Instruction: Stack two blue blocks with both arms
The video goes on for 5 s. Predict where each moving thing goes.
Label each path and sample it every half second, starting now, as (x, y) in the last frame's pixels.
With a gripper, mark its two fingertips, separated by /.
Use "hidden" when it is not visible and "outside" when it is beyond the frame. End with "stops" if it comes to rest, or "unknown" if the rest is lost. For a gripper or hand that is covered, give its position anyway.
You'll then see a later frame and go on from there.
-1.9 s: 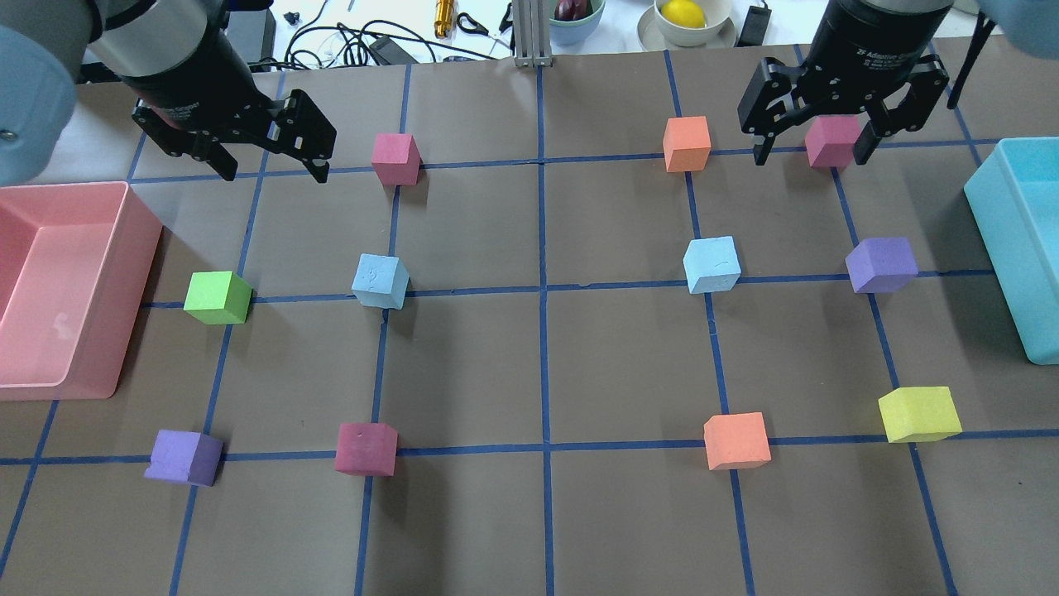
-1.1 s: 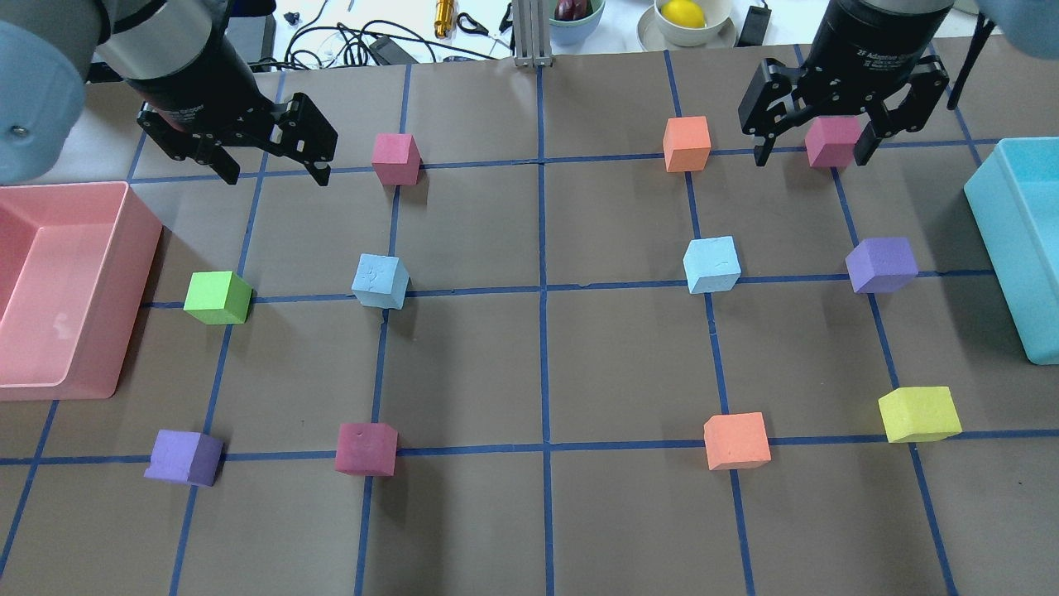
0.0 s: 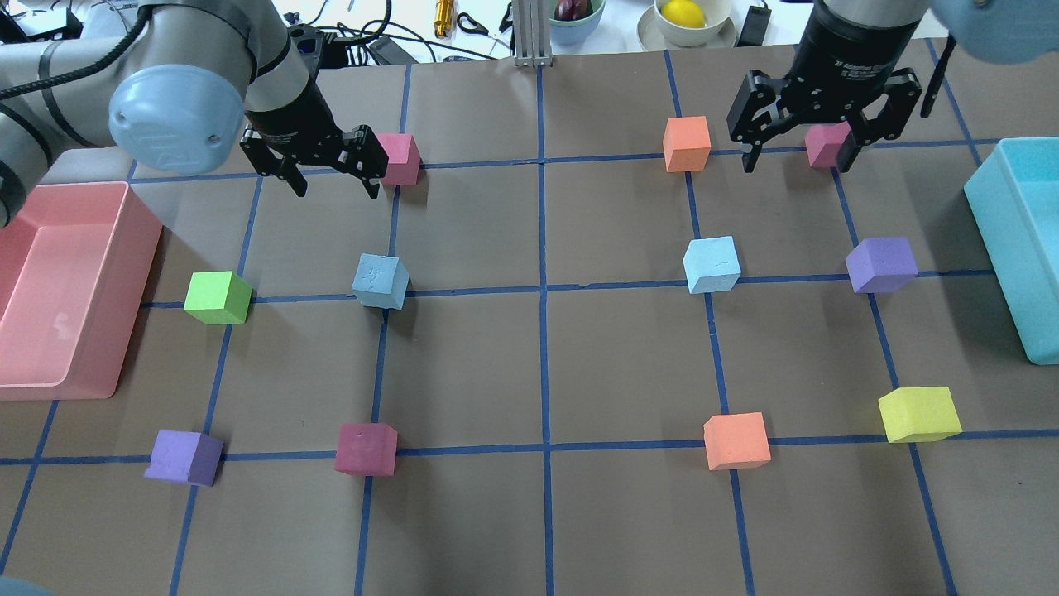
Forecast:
light blue block: (381, 281) (381, 281) (381, 281) (381, 282) (381, 282) (381, 270) (378, 247) (377, 233) (375, 220) (374, 210) (374, 209)
light blue block: (712, 265) (712, 265) (712, 265) (712, 265) (712, 265) (707, 255) (685, 235) (634, 239) (582, 243) (542, 246) (541, 245)
robot's left gripper: (308, 194)/(374, 195) (329, 224)/(390, 225) (349, 261)/(405, 263) (356, 278)/(410, 280) (370, 276)/(404, 277) (371, 258)/(400, 258) (368, 234)/(398, 234) (365, 204)/(397, 204) stops
robot's right gripper: (750, 166)/(837, 166) (723, 179)/(796, 179) (702, 213)/(767, 214) (693, 239)/(754, 241) (684, 260)/(743, 263) (685, 262)/(733, 265) (658, 216)/(695, 220) (567, 202)/(604, 210) (531, 231)/(566, 237) (528, 246)/(563, 251) (525, 247)/(559, 251)

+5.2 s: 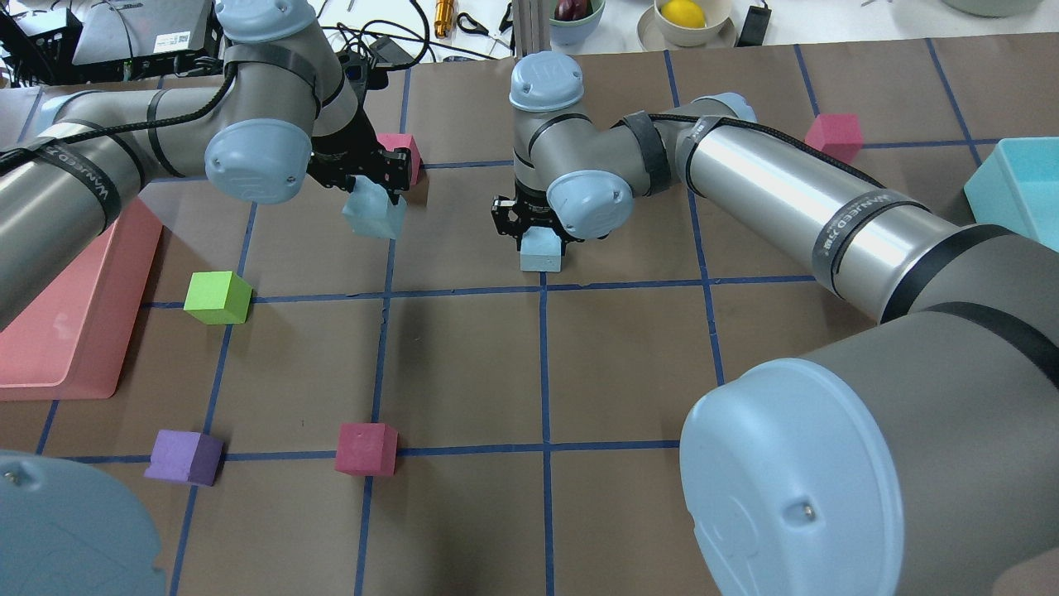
light blue block: (374, 209) (378, 203) (421, 179) (502, 184) (519, 198) (535, 212) (541, 218) stops
robot's left gripper: (364, 200)/(396, 201) (368, 196)/(400, 196) (409, 168)/(442, 166) (487, 176)/(519, 173) (508, 204)/(540, 203) (519, 205)/(550, 203) (525, 213)/(556, 210) (529, 220)/(559, 218) (516, 217)/(573, 212) (504, 178)/(566, 168) (366, 116)/(437, 118)
robot's right gripper: (525, 245)/(563, 249) (530, 221)/(587, 226) (626, 161)/(691, 170) (719, 140)/(795, 144) (755, 119)/(842, 123) (723, 175)/(809, 174) (726, 190)/(812, 189) (741, 194)/(828, 190) stops

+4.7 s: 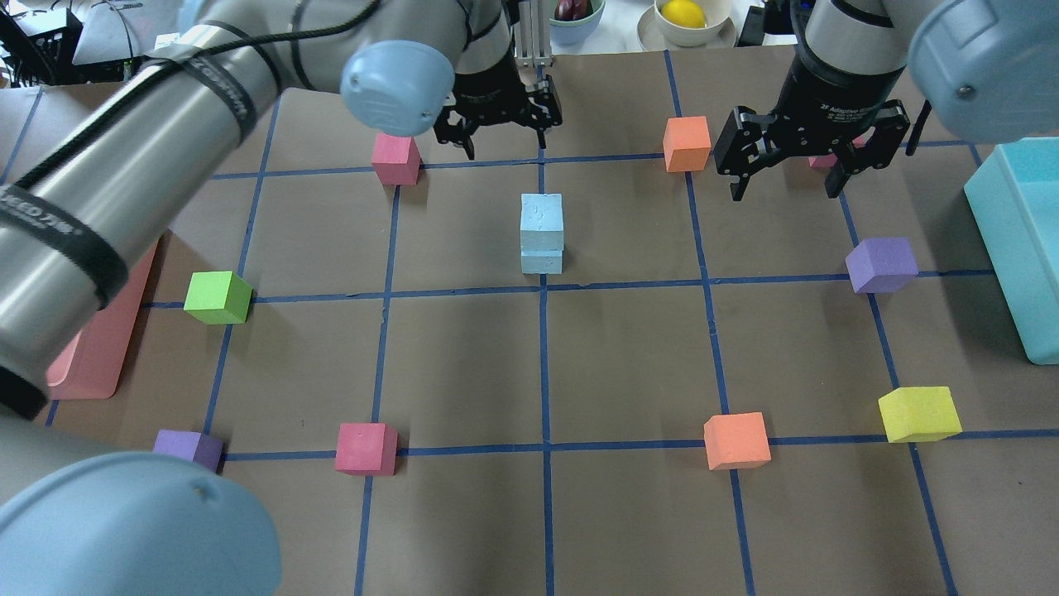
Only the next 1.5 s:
robot's left gripper: (475, 156)/(540, 146) (323, 119)/(397, 124) (283, 150)/(362, 157) (278, 153)/(358, 159)

